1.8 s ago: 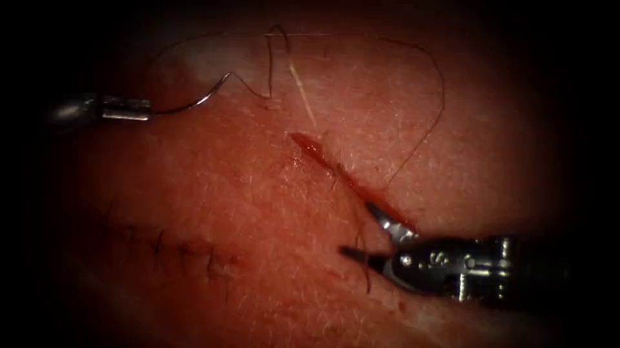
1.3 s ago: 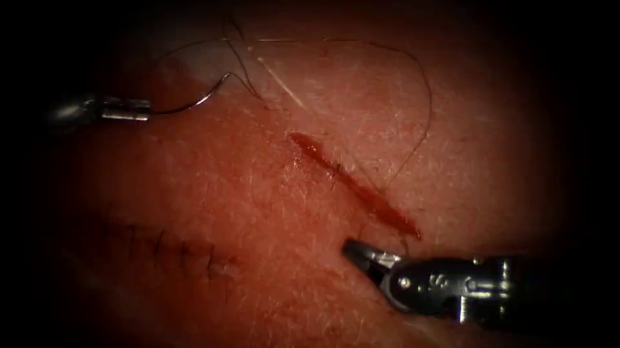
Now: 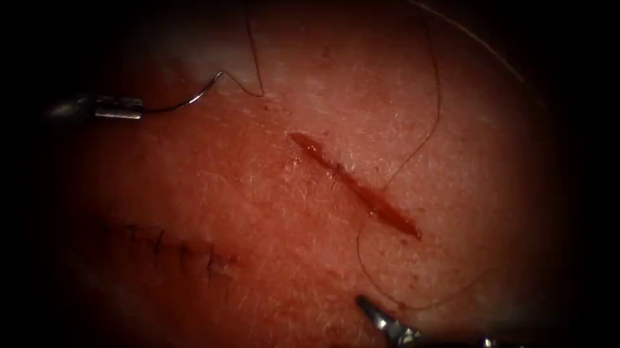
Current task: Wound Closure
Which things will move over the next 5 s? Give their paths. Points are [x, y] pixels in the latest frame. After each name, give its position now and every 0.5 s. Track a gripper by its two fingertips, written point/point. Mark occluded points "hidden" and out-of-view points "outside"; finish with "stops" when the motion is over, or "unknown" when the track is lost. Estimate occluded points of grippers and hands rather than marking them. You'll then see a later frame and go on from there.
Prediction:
curved suture needle: [180, 99] [179, 97] [181, 97] [182, 98] [183, 99] [182, 99] [183, 99] [182, 98] [202, 86] [225, 61] [208, 39]
thin suture thread: [407, 130] [407, 126] [400, 134] [394, 142] [387, 150] [408, 158] [408, 163] [401, 172] [398, 184] [411, 185] [421, 189]
left gripper: [141, 102]/[140, 115] [140, 101]/[139, 113] [142, 102]/[140, 114] [144, 102]/[142, 115] [146, 103]/[144, 116] [145, 103]/[144, 116] [145, 103]/[143, 117] [144, 103]/[143, 115] [164, 92]/[163, 104] [210, 59]/[216, 84] [250, 10]/[273, 74]
right gripper: [358, 299]/[339, 346] [369, 242]/[345, 291] [360, 254]/[342, 289] [351, 265]/[340, 288] [342, 277]/[337, 286] outside outside outside outside [359, 324]/[343, 347] [356, 321]/[339, 347]

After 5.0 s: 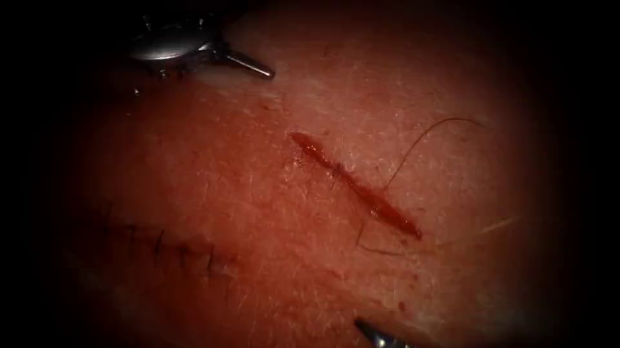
curved suture needle: [208, 39] [215, 54] [221, 69] [228, 84] [218, 89] [208, 93] [200, 97] stops
thin suture thread: [421, 189] [420, 185] [418, 182] [417, 179] [413, 167] [410, 155] [407, 145] [407, 145] [397, 145] [362, 137] [352, 140]
left gripper: [250, 10]/[273, 74] [243, 43]/[263, 114] [236, 76]/[253, 154] [229, 109]/[243, 194] [247, 115]/[264, 224] [266, 120]/[284, 253] [299, 129]/[321, 279] [391, 150]/[425, 289] [400, 191]/[404, 205] [368, 161]/[371, 176] [359, 163]/[361, 177]
right gripper: [356, 321]/[339, 347] [356, 322]/[338, 347] [355, 323]/[338, 347] [354, 324]/[337, 347] [354, 324]/[337, 347] [354, 325]/[337, 347] [353, 325]/[336, 347] [348, 327]/[332, 347] [344, 329]/[327, 347] [339, 287]/[312, 321] [316, 211]/[276, 264]

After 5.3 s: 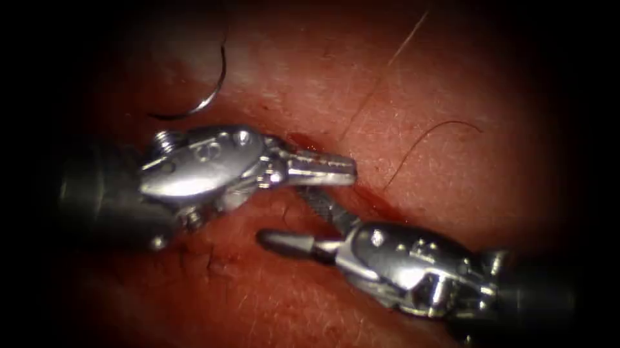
thin suture thread: [349, 140] [344, 143] [342, 155] [340, 167] [339, 174] [338, 175] [329, 169] [305, 169] [295, 169] [305, 168] [317, 165]
left gripper: [355, 165]/[356, 179] [351, 163]/[351, 179] [350, 124]/[367, 167] [348, 85]/[383, 154] [366, 82]/[405, 162] [394, 120]/[416, 177] [412, 132]/[415, 142] [372, 101]/[374, 111] [359, 88]/[360, 99] [386, 96]/[386, 107] [412, 91]/[412, 102]
right gripper: [298, 188]/[258, 237] [266, 203]/[262, 214] [274, 233]/[270, 243] [282, 264]/[278, 273] [287, 280]/[283, 289] [285, 278]/[281, 287] [294, 279]/[287, 293] [342, 279]/[320, 321] [372, 275]/[352, 315] [338, 250]/[334, 261] [247, 204]/[243, 214]

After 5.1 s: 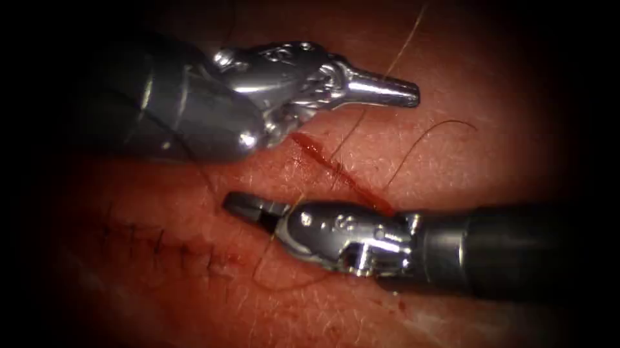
thin suture thread: [320, 164] [315, 164] [334, 159] [334, 155] [342, 159] [348, 152] [352, 150] [348, 150] [345, 150] [353, 150] [364, 150]
left gripper: [418, 90]/[418, 102] [382, 104]/[380, 115] [363, 132]/[361, 142] [340, 161]/[338, 171] [346, 202]/[344, 213] [394, 147]/[393, 160] [406, 124]/[404, 135] [389, 137]/[387, 146] [364, 166]/[362, 174] [367, 190]/[365, 198] [387, 192]/[385, 202]
right gripper: [229, 195]/[225, 205] [222, 191]/[217, 203] [284, 156]/[268, 179] [354, 125]/[326, 161] [362, 129]/[332, 166] [333, 155]/[306, 191] [315, 168]/[293, 203] [320, 168]/[301, 203] [341, 159]/[320, 194] [396, 154]/[375, 181] [431, 156]/[409, 172]

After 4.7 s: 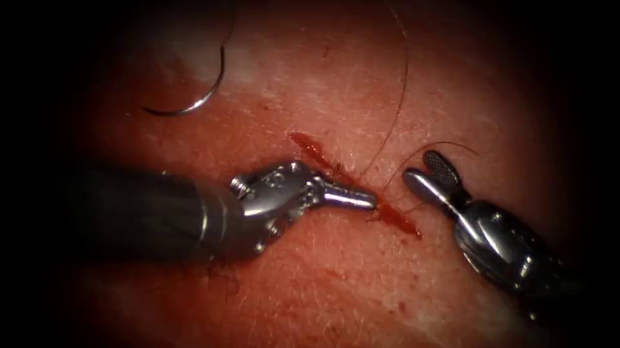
curved suture needle: [198, 95] [198, 95] [198, 95] [198, 95] [198, 95] [192, 89] [186, 83] [182, 79] [182, 75] [186, 58] [190, 47]
thin suture thread: [358, 150] [368, 150] [373, 145] [378, 145] [368, 140] [374, 133] [379, 125] [385, 123] [389, 128] [394, 133] [396, 138]
left gripper: [376, 198]/[374, 207] [394, 189]/[392, 198] [409, 174]/[407, 184] [413, 174]/[411, 184] [398, 155]/[396, 165] outside outside outside outside outside outside
right gripper: [428, 154]/[406, 174] [432, 158]/[411, 171] [434, 141]/[412, 151] [443, 128]/[409, 141] [425, 145]/[418, 151] [403, 175]/[394, 181] [380, 206]/[371, 211] [364, 230]/[355, 235] [359, 246]/[350, 251] [355, 262]/[346, 267] [350, 279]/[342, 283]

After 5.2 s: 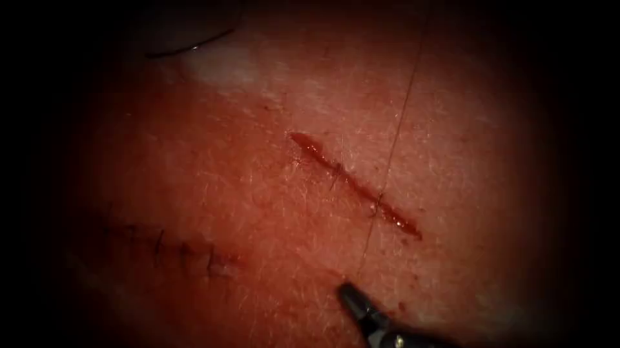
curved suture needle: [190, 47] [190, 47] [190, 49] [191, 55] [191, 58] [191, 61] [190, 68] stops
thin suture thread: [395, 140] [393, 150] [370, 159] [334, 140] [325, 155] [315, 169] [307, 175] [299, 181] [301, 185] [310, 187] [315, 184]
left gripper: outside outside outside [413, 3]/[414, 13] [357, 90]/[358, 103] [302, 178]/[302, 193] [293, 218]/[293, 233] [284, 258]/[284, 272] [283, 255]/[283, 267] [287, 222]/[287, 233] [291, 188]/[291, 197]
right gripper: [348, 285]/[340, 290] [330, 301]/[323, 305] [347, 304]/[305, 336] [377, 291]/[330, 326] [312, 251]/[287, 272] [248, 211]/[243, 218] [255, 173]/[250, 183] [262, 136]/[256, 147] [275, 135]/[269, 151] [291, 159]/[287, 183] [307, 173]/[304, 211]

